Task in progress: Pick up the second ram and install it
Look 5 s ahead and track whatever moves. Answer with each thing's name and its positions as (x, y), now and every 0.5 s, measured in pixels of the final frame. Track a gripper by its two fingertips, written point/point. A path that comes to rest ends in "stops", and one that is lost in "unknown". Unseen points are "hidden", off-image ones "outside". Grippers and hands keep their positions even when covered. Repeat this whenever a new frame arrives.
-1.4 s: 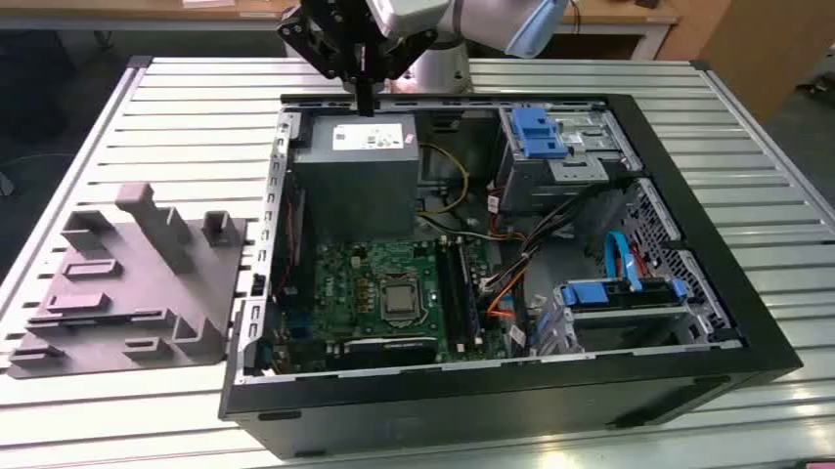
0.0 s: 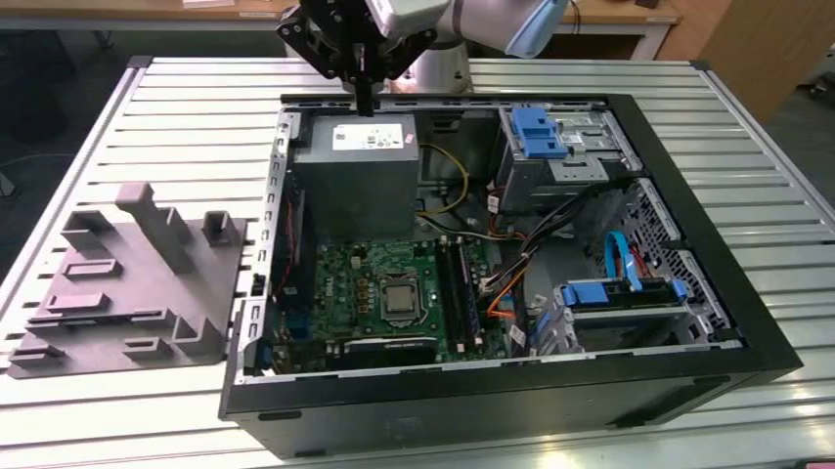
gripper: (368, 119)/(368, 119) (361, 119)/(361, 119) (351, 120)/(351, 120) (340, 120)/(340, 120) (329, 120)/(329, 120) (317, 121)/(317, 121) (305, 121)/(305, 121) (293, 121)/(293, 121) (281, 122)/(280, 122) (267, 122)/(266, 122) (252, 123)/(252, 123)

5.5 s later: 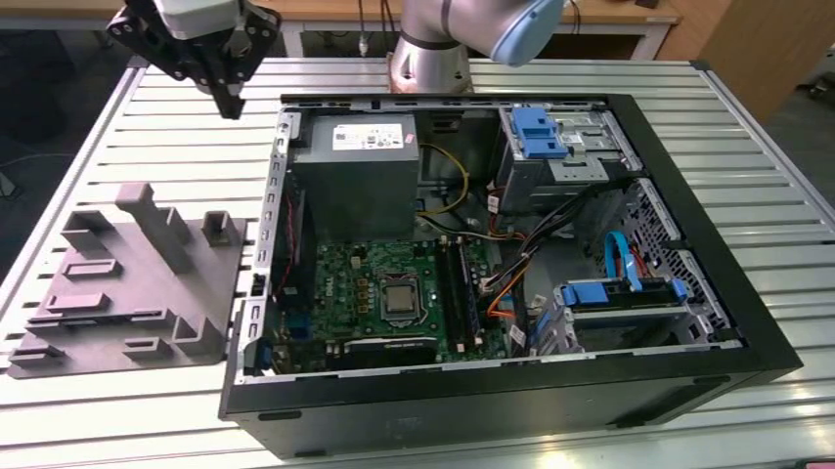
gripper: (237, 123)/(237, 123) (222, 124)/(222, 124) (208, 124)/(208, 124) (195, 124)/(195, 124) (182, 125)/(181, 125) (167, 125)/(166, 125) (151, 126)/(151, 126) (133, 126)/(133, 126) (115, 127)/(115, 127) (100, 127)/(99, 127) (83, 128)/(83, 128)

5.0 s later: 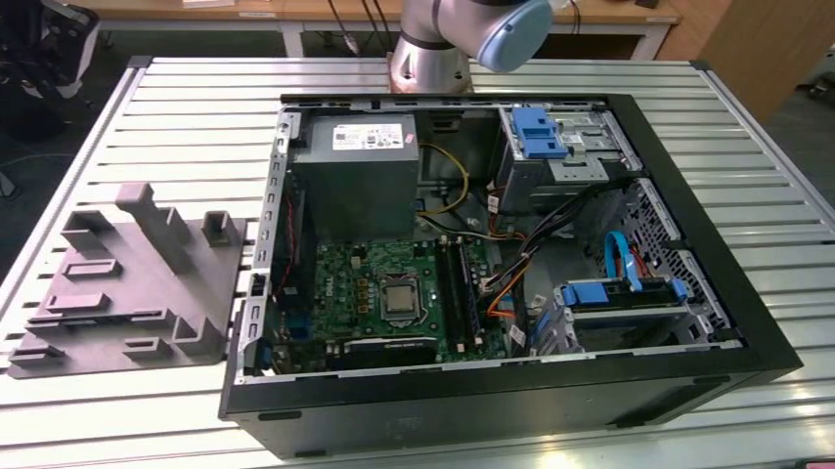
gripper: (83, 128)/(83, 128) (65, 129)/(65, 129) (52, 130)/(51, 130) (49, 131)/(49, 131) (47, 134)/(47, 134) (43, 143)/(43, 143) (41, 153)/(41, 153) (40, 164)/(39, 164) (40, 171)/(40, 171) (40, 179)/(40, 179) (40, 187)/(40, 187)

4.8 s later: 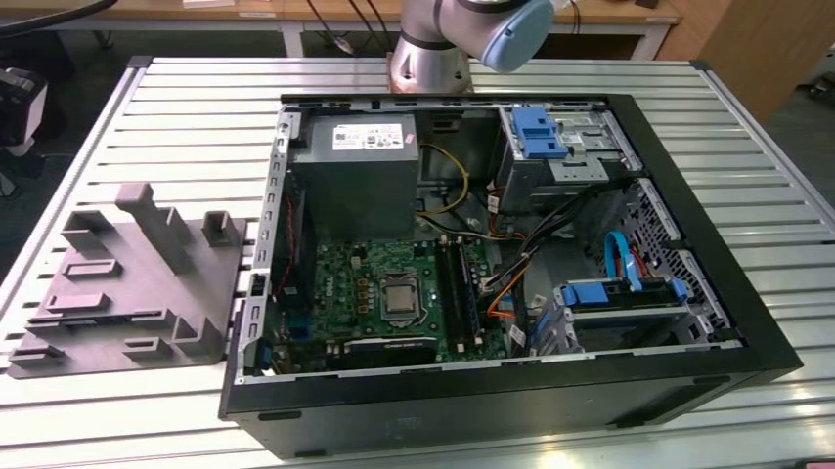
gripper: (40, 184)/(40, 184) (40, 192)/(40, 192) (39, 199)/(39, 199) (39, 206)/(39, 206) (38, 216)/(38, 216) (38, 225)/(38, 225) (39, 237)/(38, 237) (40, 247)/(40, 247) (41, 257)/(41, 257) (43, 265)/(43, 265) (45, 274)/(45, 274)

